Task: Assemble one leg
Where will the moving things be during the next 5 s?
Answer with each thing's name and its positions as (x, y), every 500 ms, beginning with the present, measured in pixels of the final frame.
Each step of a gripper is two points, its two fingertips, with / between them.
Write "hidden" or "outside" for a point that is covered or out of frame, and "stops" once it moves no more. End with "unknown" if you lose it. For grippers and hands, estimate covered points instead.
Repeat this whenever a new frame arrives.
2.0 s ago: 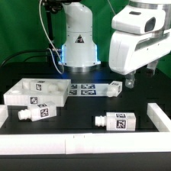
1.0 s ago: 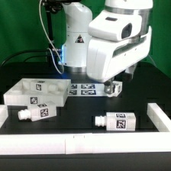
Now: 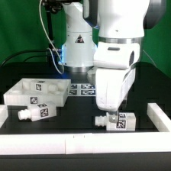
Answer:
white table leg with tags: (117, 121) (117, 121) (118, 122) (127, 109) (137, 96) (144, 96) stops
gripper: (115, 121)/(121, 109) (115, 126)/(121, 115) (117, 123)/(120, 117) (128, 98)/(133, 95) (132, 95)/(138, 92) (141, 97)/(146, 94) (139, 97)/(147, 92) (107, 72)/(122, 68) (109, 73)/(124, 68) (67, 64)/(86, 61) (57, 65)/(76, 61)

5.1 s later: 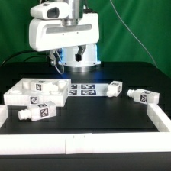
white square tabletop: (38, 92) (38, 92) (38, 92) (38, 92) (38, 92) (38, 92) (38, 92) (38, 93) (59, 76) (75, 85) (91, 94)
white table leg with tags: (43, 87) (43, 87) (43, 87) (43, 87) (43, 87) (43, 87) (43, 87) (44, 87) (63, 71) (76, 79) (90, 87)
gripper: (56, 65)/(76, 61) (20, 68)/(43, 66) (19, 69)/(42, 67) (2, 73)/(25, 71) (2, 80)/(23, 80) (2, 91)/(23, 91) (8, 92)/(18, 92) (13, 92)/(14, 92) (31, 78)/(33, 78) (34, 79)/(36, 79) (54, 91)/(56, 90)

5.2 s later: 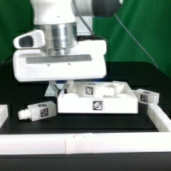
white square tabletop: (97, 98) (106, 106) (113, 114) (119, 117) (123, 120) stops
white table leg with tags: (95, 90) (103, 97) (111, 104) (116, 108) (120, 111) stops
gripper: (64, 99)/(66, 99) (64, 100)/(66, 100) (80, 118)/(83, 118) (84, 121)/(87, 121) (81, 122)/(89, 122) (74, 112)/(102, 113) (83, 91)/(113, 91) (85, 91)/(115, 91) (110, 88)/(138, 88) (130, 84)/(155, 83) (136, 80)/(156, 78)

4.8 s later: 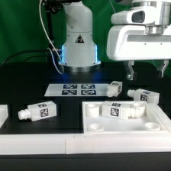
white table leg with tags: (144, 96) (144, 96) (144, 96) (144, 96) (144, 96) (144, 96) (144, 96) (144, 96) (144, 96) (145, 96) (143, 88)
gripper: (135, 79)/(157, 78) (145, 79)/(164, 78) (146, 77)/(164, 77) (140, 77)/(158, 79) (140, 81)/(158, 84) (143, 83)/(161, 87) (144, 89)/(161, 86) (144, 91)/(160, 88) (143, 98)/(159, 95) (145, 98)/(158, 97) (147, 97)/(154, 96)

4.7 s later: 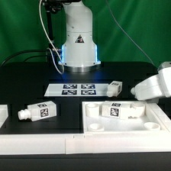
white table leg with tags: (146, 95) (142, 83) (141, 77) (140, 71) (139, 70) (140, 80) (146, 90) (152, 99) (156, 107) (156, 110) (154, 109)
gripper: (147, 98)/(155, 97) (141, 83)/(149, 82) (122, 69)/(133, 69) (130, 68)/(142, 66) (133, 64)/(146, 62) (133, 72)/(147, 71) (136, 75)/(150, 75) (148, 89)/(162, 88) (150, 99)/(164, 98) (150, 101)/(164, 100) (141, 102)/(169, 100)

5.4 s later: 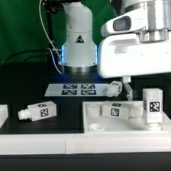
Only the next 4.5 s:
white table leg with tags: (153, 109) (153, 109) (153, 109) (153, 109) (155, 109) (155, 110) (154, 110) (155, 110) (156, 110) (156, 110)
gripper: (137, 99)/(169, 96) (135, 105)/(168, 102) (139, 105)/(166, 103) (146, 104)/(161, 104) (149, 103)/(160, 107) (148, 103)/(161, 107) (142, 104)/outside (145, 105)/outside (150, 105)/(165, 106) (151, 105)/(165, 108)

